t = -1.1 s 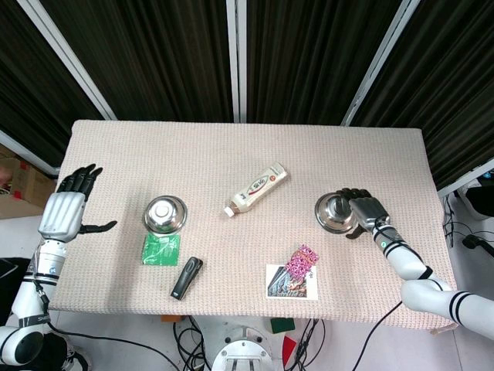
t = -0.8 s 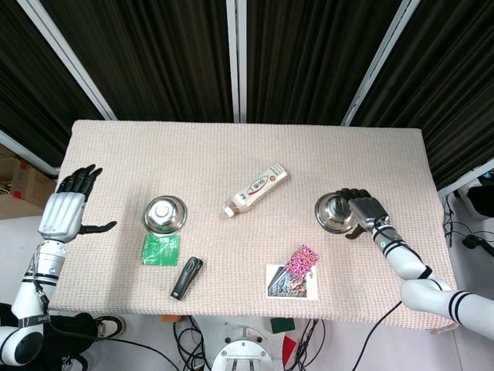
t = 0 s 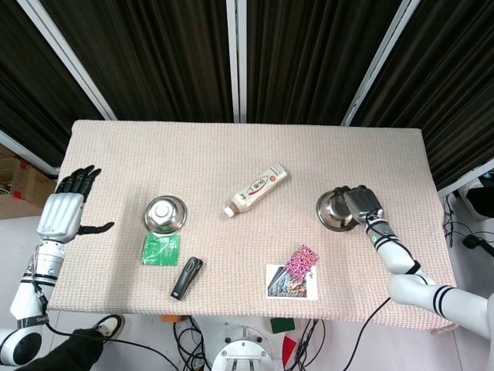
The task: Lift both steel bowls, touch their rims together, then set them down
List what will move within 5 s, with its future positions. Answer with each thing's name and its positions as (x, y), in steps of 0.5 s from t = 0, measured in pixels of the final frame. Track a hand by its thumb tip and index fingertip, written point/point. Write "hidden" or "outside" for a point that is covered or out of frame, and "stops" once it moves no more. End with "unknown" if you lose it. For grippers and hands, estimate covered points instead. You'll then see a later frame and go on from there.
steel bowl: (165, 215) (165, 215) (165, 215) (165, 215) (165, 215) (165, 215) (167, 210) (174, 179) (187, 164) (209, 155) (216, 156)
steel bowl: (338, 210) (333, 193) (339, 160) (345, 149) (346, 148) (344, 149) (347, 151) (333, 152) (294, 157) (253, 158) (237, 158)
left robot hand: (113, 223)/(100, 169) (118, 225)/(107, 172) (138, 230)/(140, 177) (156, 230)/(167, 180) (163, 231)/(175, 188) (164, 230)/(174, 196) (165, 226)/(173, 192) (177, 197)/(171, 161) (189, 182)/(184, 146) (211, 175)/(205, 137) (218, 177)/(212, 138)
right robot hand: (343, 226)/(335, 190) (336, 213)/(337, 175) (333, 181)/(342, 144) (341, 170)/(352, 133) (341, 169)/(353, 133) (340, 171)/(351, 134) (343, 171)/(354, 136) (329, 172)/(340, 138) (291, 177)/(299, 143) (251, 178)/(257, 144) (235, 179)/(242, 144)

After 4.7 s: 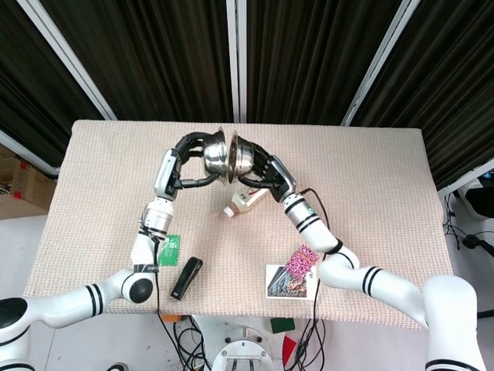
steel bowl: (215, 155) (217, 158) (218, 162) (217, 161) (216, 160) (216, 159) (214, 158) (171, 166) (136, 184) (148, 193) (156, 197)
steel bowl: (241, 157) (234, 158) (235, 162) (236, 162) (238, 161) (239, 161) (245, 161) (288, 175) (338, 200) (358, 217) (350, 223)
left robot hand: (217, 175)/(211, 137) (218, 179)/(213, 139) (219, 182)/(215, 142) (217, 181)/(213, 141) (216, 180)/(212, 140) (216, 179)/(212, 139) (214, 178)/(210, 139) (170, 186)/(170, 147) (135, 202)/(140, 162) (143, 205)/(149, 162) (135, 206)/(129, 155)
right robot hand: (240, 179)/(246, 143) (232, 179)/(239, 145) (233, 184)/(241, 148) (234, 183)/(242, 147) (235, 183)/(243, 147) (236, 182)/(244, 146) (241, 182)/(249, 146) (290, 195)/(291, 157) (343, 220)/(340, 179) (364, 233)/(364, 189) (371, 233)/(378, 183)

